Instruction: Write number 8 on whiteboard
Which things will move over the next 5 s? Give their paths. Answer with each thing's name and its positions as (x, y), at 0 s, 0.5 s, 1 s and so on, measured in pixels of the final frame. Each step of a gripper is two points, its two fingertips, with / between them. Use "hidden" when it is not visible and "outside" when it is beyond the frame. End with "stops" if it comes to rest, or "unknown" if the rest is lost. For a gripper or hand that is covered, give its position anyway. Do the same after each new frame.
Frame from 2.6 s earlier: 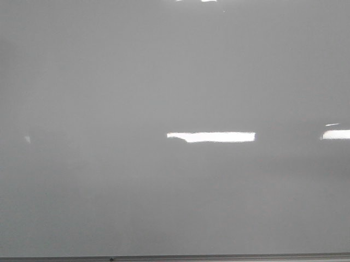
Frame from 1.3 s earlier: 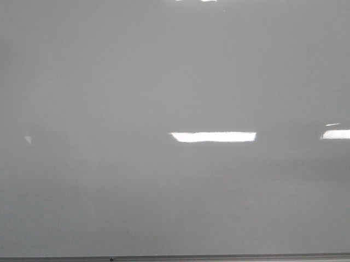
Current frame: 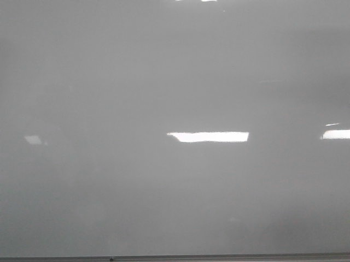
black whiteboard marker with red taped attachment: hidden hidden hidden hidden hidden hidden (70, 46) (144, 66) (181, 62) (213, 51) (245, 39)
robot's left gripper: outside outside outside outside outside outside (43, 86)/(44, 90) (113, 109)/(111, 116) (123, 118)/(121, 125) (124, 117)/(122, 125) (95, 57)/(90, 78)
robot's right gripper: outside outside outside outside outside outside outside (344, 54)/(334, 41) (185, 61)/(192, 50) (190, 57)/(192, 52) (234, 39)/(235, 36)

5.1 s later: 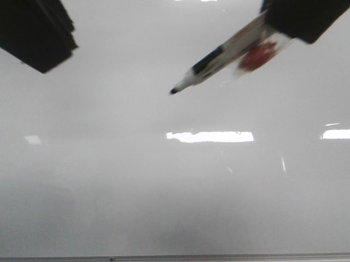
black whiteboard marker with red taped attachment: (250, 37) (257, 25) (253, 14) (212, 34) (199, 69) (206, 69) (221, 30) (257, 27) (302, 40) stops
robot's left gripper: (66, 32)/(63, 50) outside outside outside outside outside outside outside (163, 19)/(170, 29) (238, 70)/(253, 87) (248, 73)/(253, 79)
robot's right gripper: (274, 18)/(276, 17) outside (273, 2)/(285, 3) (225, 16)/(237, 16) (237, 63)/(247, 61) (213, 64)/(223, 63) (210, 32)/(221, 32) (314, 22)/(321, 19) outside/(349, 10) outside/(348, 9) outside

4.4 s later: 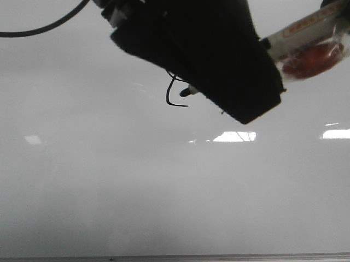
black whiteboard marker with red taped attachment: (299, 38) (300, 38) (81, 1) hidden hidden hidden hidden hidden hidden hidden hidden
robot's left gripper: (236, 69)/(253, 88) (248, 73)/(252, 80) (86, 0)/(91, 4) outside outside outside outside outside outside stops
robot's right gripper: outside/(348, 9) outside outside stops

